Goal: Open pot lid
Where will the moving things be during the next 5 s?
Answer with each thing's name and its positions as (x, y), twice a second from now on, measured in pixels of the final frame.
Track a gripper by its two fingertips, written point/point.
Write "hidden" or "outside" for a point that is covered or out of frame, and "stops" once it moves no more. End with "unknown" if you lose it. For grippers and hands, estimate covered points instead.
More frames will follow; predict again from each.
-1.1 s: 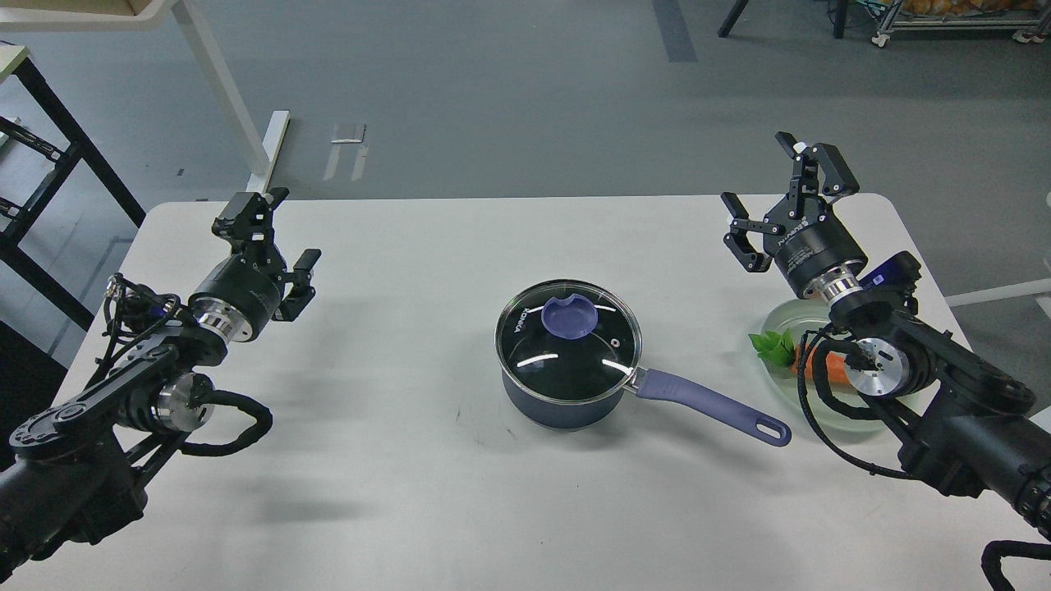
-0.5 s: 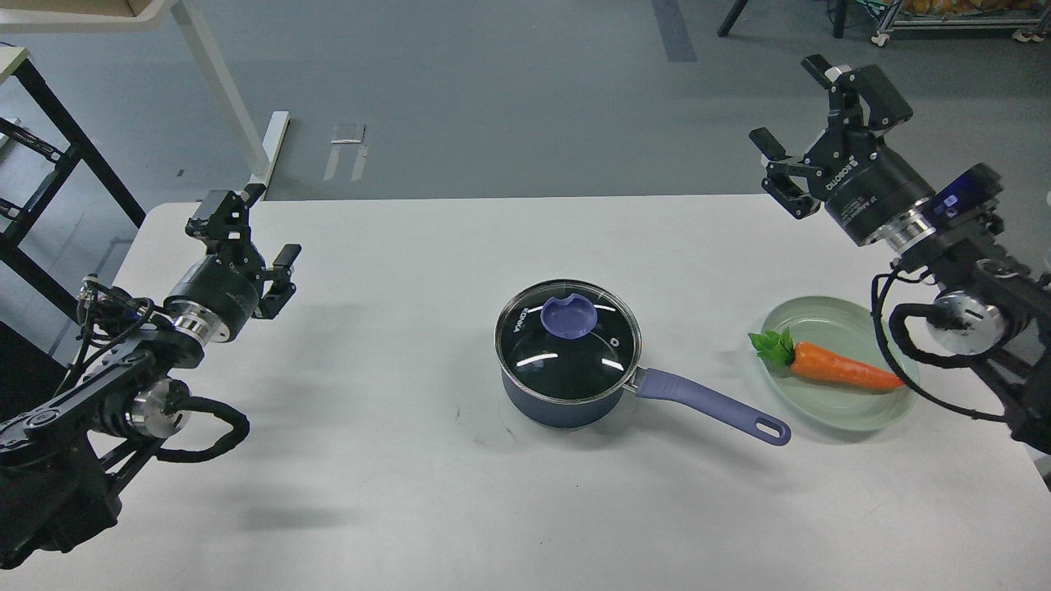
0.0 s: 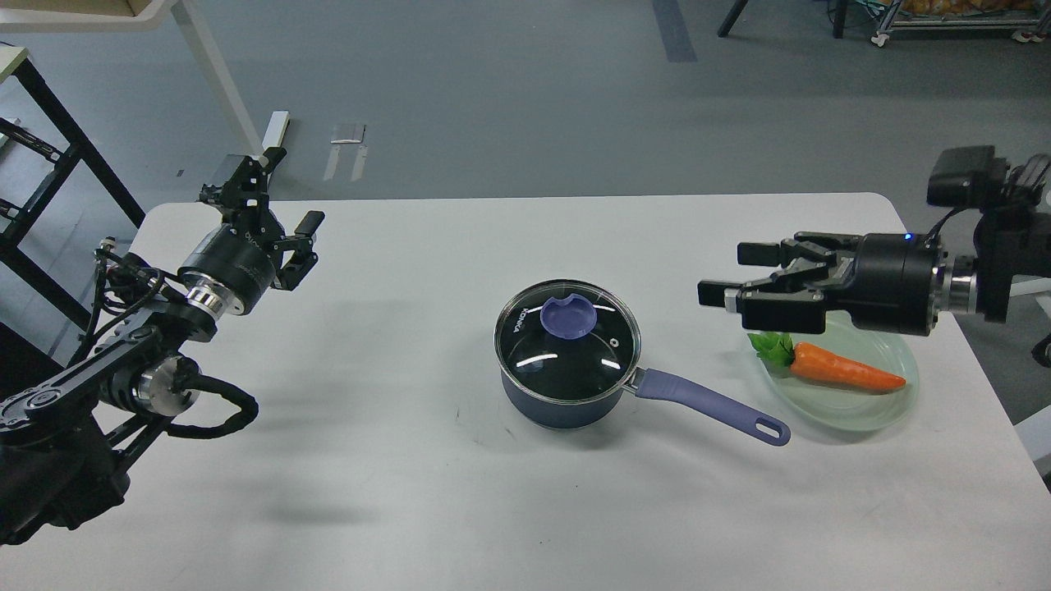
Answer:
glass pot lid with purple knob: (568, 341) (568, 341) (568, 341) (568, 341) (568, 345) (568, 345) (568, 345) (568, 345) (570, 341) (555, 306) (404, 334)
robot's left gripper: (280, 150)/(317, 209) (282, 145)/(319, 205) (287, 143)/(324, 203) (292, 138)/(328, 199) (503, 171)/(473, 180) (590, 332)/(569, 262) (599, 342)/(577, 275) (594, 357)/(571, 295) (599, 343)/(586, 314) (582, 294)/(570, 269) (355, 262)/(338, 240)
robot's right gripper: (697, 287)/(733, 253) (704, 434)/(728, 372) (684, 435)/(698, 398) (692, 425)/(699, 407) stops

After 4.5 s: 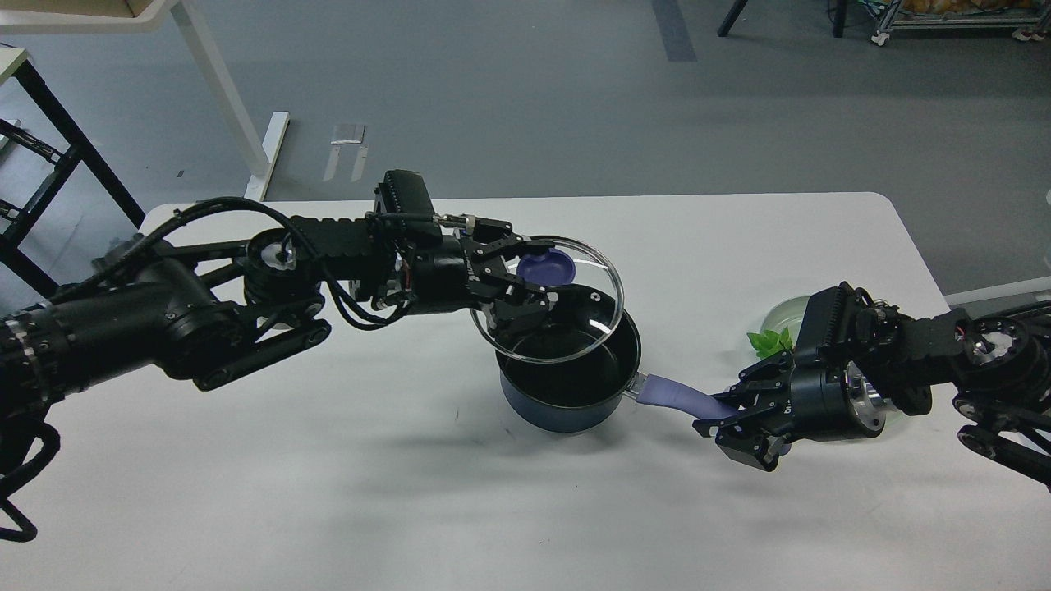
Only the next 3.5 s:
glass pot lid with purple knob: (547, 299) (393, 337) (275, 374) (257, 406) (263, 407) stops
robot's left gripper: (572, 288)/(560, 263) (345, 271)/(327, 249) (286, 365)/(266, 347) (275, 394)/(239, 363) (284, 397)/(239, 363) (216, 186)/(212, 239) (159, 151)/(201, 212) (171, 154)/(212, 215)
robot's right gripper: (693, 429)/(700, 411) (692, 427)/(699, 409) (692, 428)/(699, 409) (692, 428)/(699, 410) (692, 428)/(699, 409) (693, 431)/(701, 408) (696, 448)/(719, 391) (696, 290)/(733, 251)

